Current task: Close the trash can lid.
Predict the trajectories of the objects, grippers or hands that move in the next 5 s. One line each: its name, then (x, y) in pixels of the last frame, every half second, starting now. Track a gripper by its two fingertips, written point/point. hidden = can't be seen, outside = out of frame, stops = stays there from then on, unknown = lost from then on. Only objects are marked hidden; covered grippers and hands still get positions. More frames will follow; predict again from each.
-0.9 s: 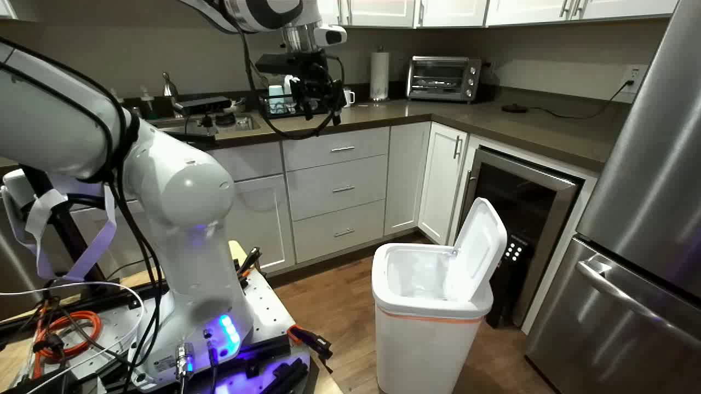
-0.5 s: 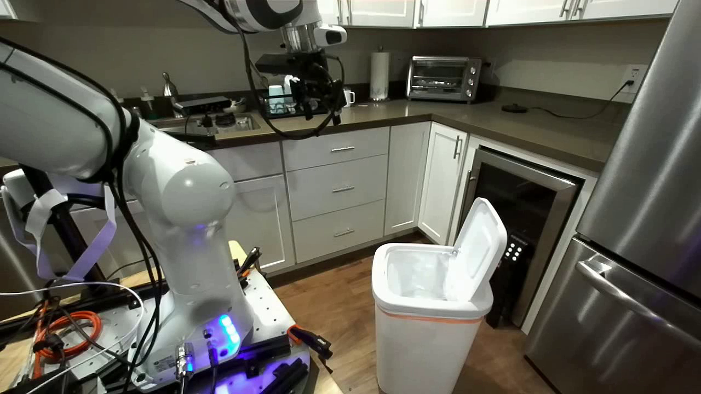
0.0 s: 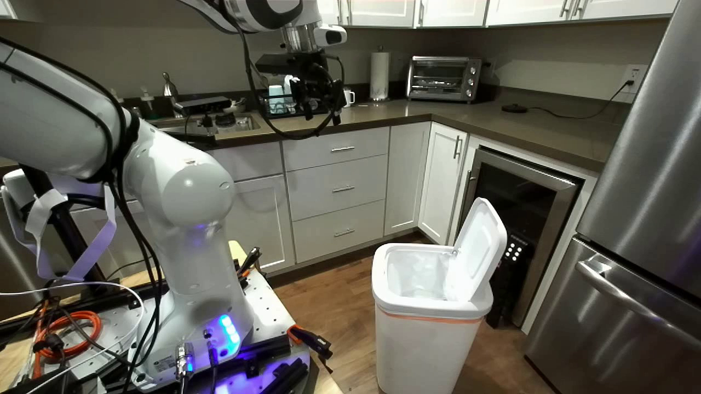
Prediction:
gripper: (336, 124)/(311, 119) (352, 125)/(328, 120) (402, 133)/(378, 130) (452, 139)/(428, 136) (488, 153)/(465, 150) (516, 173)/(494, 169) (531, 201)/(515, 197) (526, 219)/(521, 217) (508, 221)/(507, 221) (499, 227)/(499, 227) (483, 228)/(483, 227)

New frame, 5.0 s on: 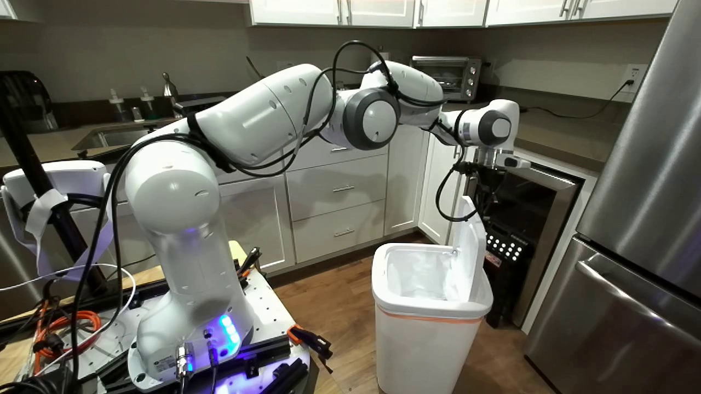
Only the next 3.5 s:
white trash can lid: (469, 248) (461, 248) (458, 250) (456, 251) (452, 253) (447, 256) (441, 262) (433, 273)
gripper: (483, 228)/(483, 227) (466, 229)/(466, 229) (458, 229)/(458, 229) (453, 223)/(453, 222) (453, 223)/(453, 223) (443, 236)/(443, 236) (415, 248)/(415, 248) (398, 273)/(398, 272)

